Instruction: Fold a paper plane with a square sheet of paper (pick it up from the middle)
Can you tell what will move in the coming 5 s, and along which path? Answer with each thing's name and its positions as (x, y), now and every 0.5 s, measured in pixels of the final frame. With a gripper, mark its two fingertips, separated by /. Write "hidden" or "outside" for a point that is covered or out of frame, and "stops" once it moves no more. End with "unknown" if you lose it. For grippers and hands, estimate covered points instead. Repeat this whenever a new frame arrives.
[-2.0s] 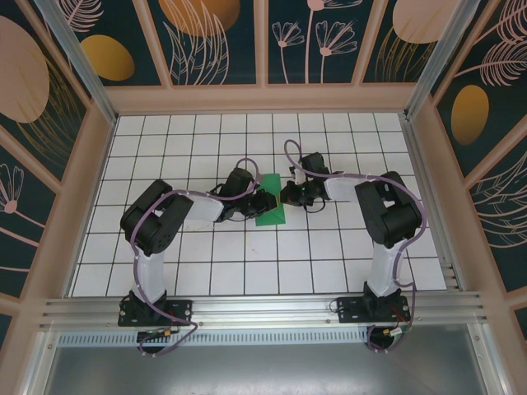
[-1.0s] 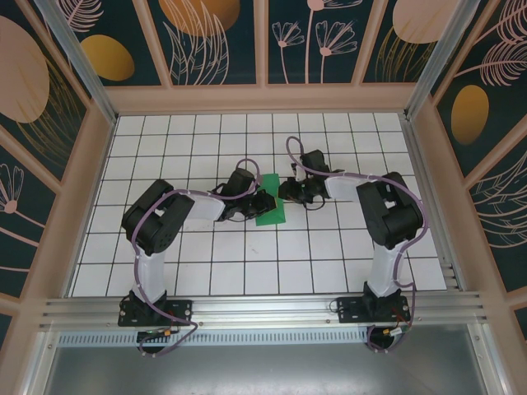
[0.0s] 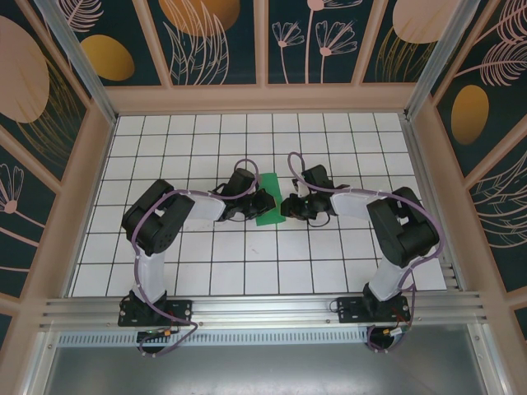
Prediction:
robot's left gripper: (272, 207)/(274, 205) (272, 206)/(274, 205) (272, 206)/(274, 205) (272, 206)/(274, 205) (271, 205)/(273, 204) (268, 205)/(271, 203) (266, 204)/(268, 202) (266, 204)/(268, 202) (266, 203)/(268, 202) (264, 203)/(266, 201) (256, 192)/(259, 191)
robot's right gripper: (281, 213)/(286, 214) (282, 214)/(285, 215) (283, 213)/(285, 214) (281, 211)/(284, 212) (281, 211)/(282, 212) (281, 210)/(282, 211) (281, 200)/(285, 201) (276, 210)/(278, 210) stops

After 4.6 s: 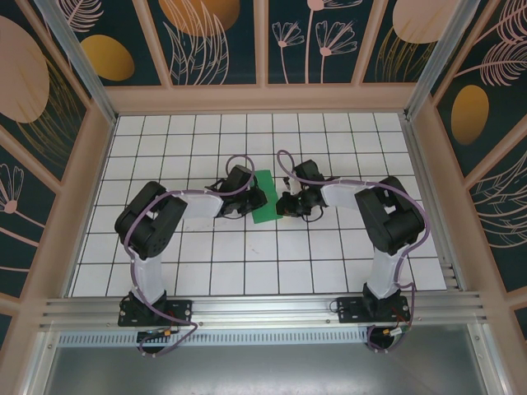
green folded paper: (263, 197) (263, 197) (263, 197) (263, 197) (263, 197) (263, 197) (263, 197) (263, 197) (259, 204) (255, 210) (254, 212)
robot's left gripper: (261, 202)/(264, 200) (258, 191)/(261, 189) (268, 199)/(271, 198) (258, 201)/(262, 200) (255, 201)/(259, 199) (239, 193)/(244, 191) (237, 185)/(243, 182) (240, 190)/(246, 187) (239, 194)/(245, 191) (231, 206)/(237, 203) (242, 211)/(246, 209)
robot's right gripper: (278, 213)/(280, 213) (278, 213)/(280, 213) (278, 213)/(280, 213) (278, 213)/(280, 213) (278, 213)/(280, 213) (277, 213)/(280, 213) (275, 191)/(284, 193) (268, 183)/(274, 183) (267, 195)/(270, 195) (260, 195)/(264, 196) (261, 194)/(263, 195)

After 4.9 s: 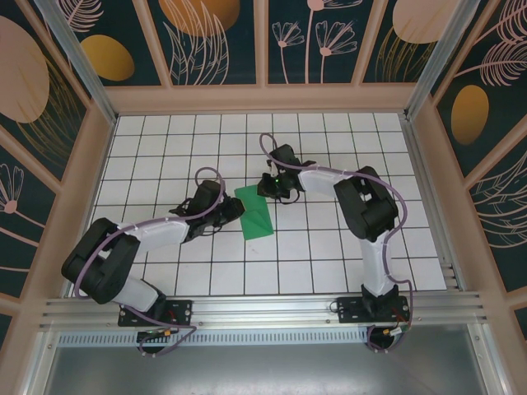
robot's left gripper: (238, 210)/(242, 208) (251, 216)/(254, 214) (254, 212)/(257, 210) stops
robot's right gripper: (260, 193)/(262, 194) (261, 194)/(263, 195) (261, 194)/(263, 195) (261, 194)/(263, 195) (264, 193)/(268, 194) (270, 217)/(274, 218) (266, 226)/(268, 226) (268, 229)/(269, 229) (271, 230)/(273, 230) (271, 225)/(273, 225) (270, 226)/(272, 226)

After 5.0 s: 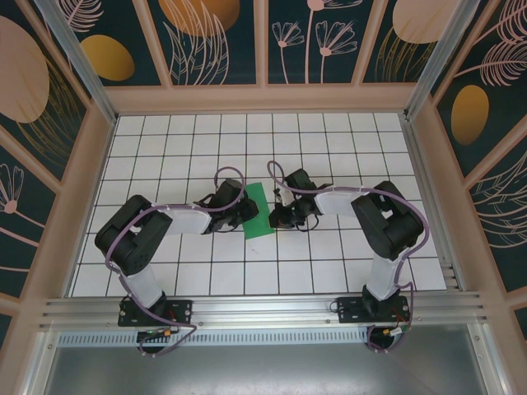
robot's left gripper: (251, 212)/(255, 210) (260, 211)/(263, 209) (259, 218)/(262, 216) (251, 213)/(254, 211) (225, 203)/(230, 200) (229, 205)/(238, 199) (238, 209)/(247, 203) (242, 215)/(250, 208) (242, 215)/(251, 208) (245, 210)/(253, 203) (248, 209)/(256, 202)
robot's right gripper: (270, 226)/(272, 226) (270, 226)/(271, 226) (270, 226)/(272, 226) (270, 225)/(271, 225) (269, 224)/(271, 225) (261, 201)/(269, 201) (261, 205)/(267, 205) (266, 206)/(270, 206) stops

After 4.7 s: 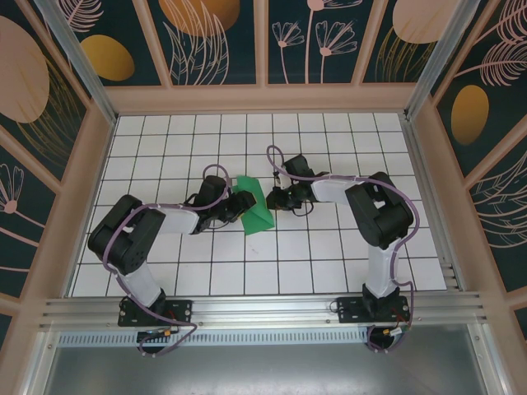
green folded paper: (253, 206) (253, 206) (253, 206) (253, 207) (253, 207) (253, 207) (252, 207) (251, 206) (251, 204) (251, 200) (227, 177)
robot's left gripper: (246, 209)/(255, 202) (250, 210)/(258, 203) (249, 213)/(258, 206) (246, 212)/(255, 206) (247, 213)/(253, 208) (247, 213)/(255, 207) (246, 212)/(255, 205) (244, 211)/(255, 201) (249, 201)/(257, 195) (252, 198)/(252, 197) (231, 169)/(231, 169)
robot's right gripper: (268, 206)/(271, 207) (268, 206)/(271, 206) (268, 206)/(271, 207) (263, 207)/(269, 208) (262, 211)/(269, 212) (261, 211)/(269, 210) (260, 210)/(264, 210) (259, 202)/(260, 202) (261, 202)/(262, 202) (263, 199)/(266, 200) (285, 174)/(300, 179)

